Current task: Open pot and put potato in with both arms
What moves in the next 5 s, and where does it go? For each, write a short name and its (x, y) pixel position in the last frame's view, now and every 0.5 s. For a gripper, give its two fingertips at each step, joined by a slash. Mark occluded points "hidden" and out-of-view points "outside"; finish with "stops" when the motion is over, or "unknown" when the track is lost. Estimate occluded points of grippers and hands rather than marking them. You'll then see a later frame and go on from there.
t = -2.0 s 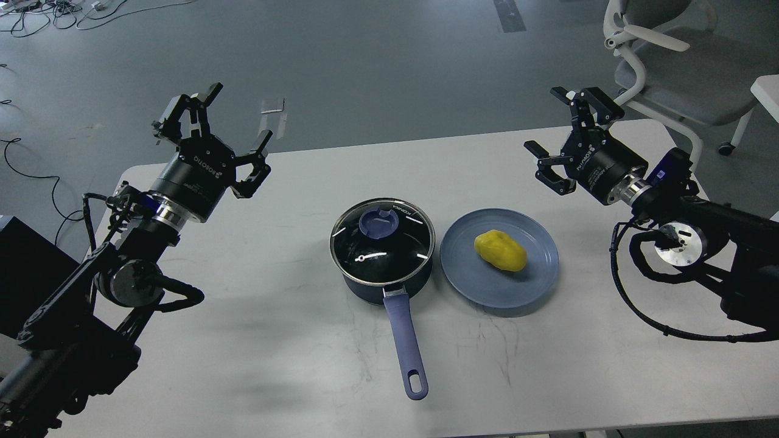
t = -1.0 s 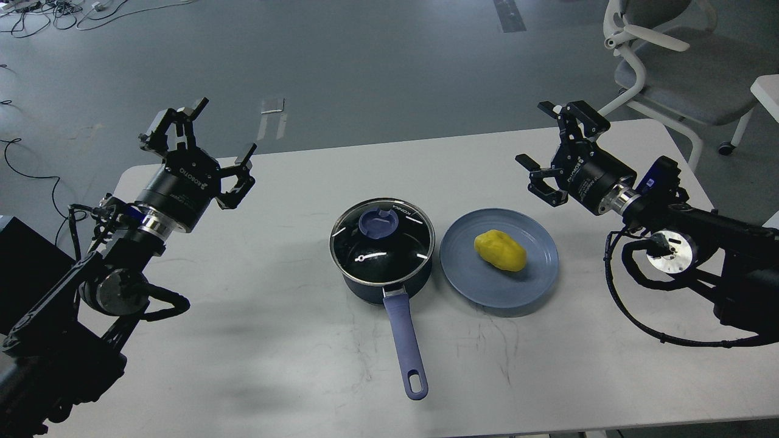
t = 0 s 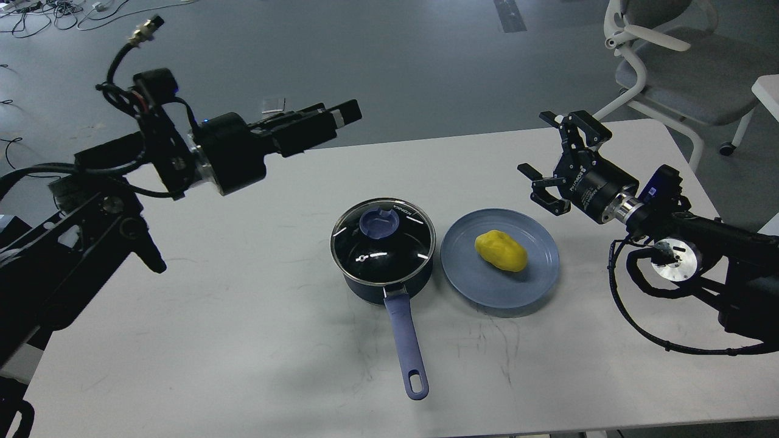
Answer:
glass lid with blue knob: (382, 241) (382, 241) (382, 241) (382, 241) (383, 240) (308, 193) (256, 242) (242, 278) (253, 285) (247, 285) (246, 286)
robot's left gripper: (373, 119)/(342, 116) (416, 212)/(383, 182) (414, 232)/(382, 203) (411, 241)/(380, 215) (405, 231)/(394, 222) (337, 181)/(325, 171) (270, 238)/(258, 229) (259, 267)/(245, 259) (272, 282)/(245, 268) (266, 268)/(232, 256) (250, 147)/(225, 160)
robot's right gripper: (540, 116)/(518, 164) (554, 129)/(532, 177) (554, 130)/(531, 177) (555, 131)/(532, 178) (555, 134)/(532, 181) (555, 134)/(533, 180) (554, 134)/(531, 181) (555, 134)/(533, 181) (556, 139)/(534, 185) (556, 139)/(533, 185) (551, 135)/(530, 182)

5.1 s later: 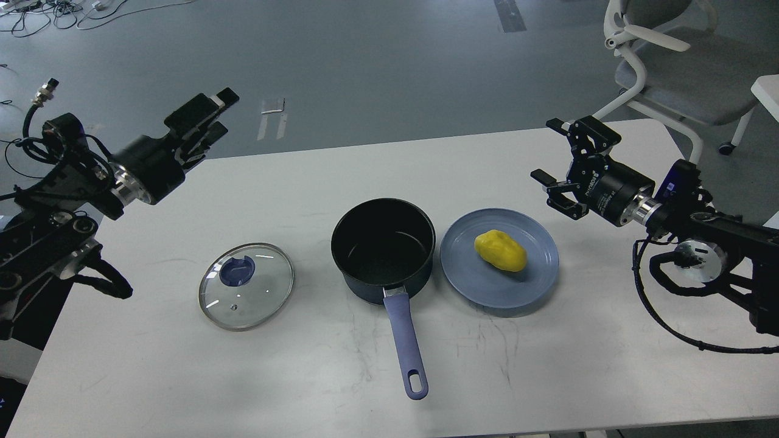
yellow potato: (500, 251) (500, 251) (500, 251) (500, 251) (500, 251) (500, 251) (463, 205) (418, 184) (410, 215) (402, 226) (391, 253)
robot's left gripper: (237, 95)/(228, 126) outside/(203, 35) outside/(217, 28) outside/(220, 29) outside/(220, 28) outside/(219, 27) outside/(219, 25) outside/(221, 26) stops
robot's right gripper: (547, 124)/(530, 171) (526, 147)/(558, 159) (528, 222)/(560, 192) (492, 254)/(522, 223) (486, 267)/(513, 235) (493, 267)/(500, 258) (451, 209)/(457, 201) (415, 194)/(423, 187) (399, 224)/(408, 218) (388, 235)/(411, 224) (385, 237)/(418, 221)

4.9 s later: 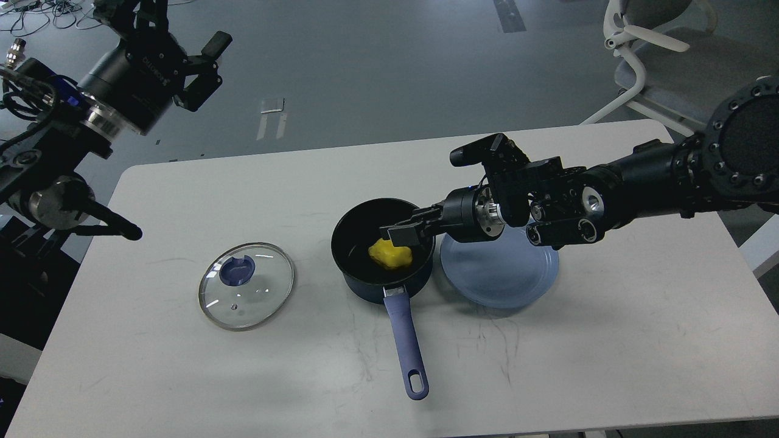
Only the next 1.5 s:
robot's left gripper: outside/(225, 28) outside/(223, 37) (193, 10)/(237, 64) (226, 81)/(268, 126)
robot's right gripper: (385, 237)/(417, 221) (348, 175)/(386, 166) (470, 47)/(475, 92) (520, 88)/(494, 138)

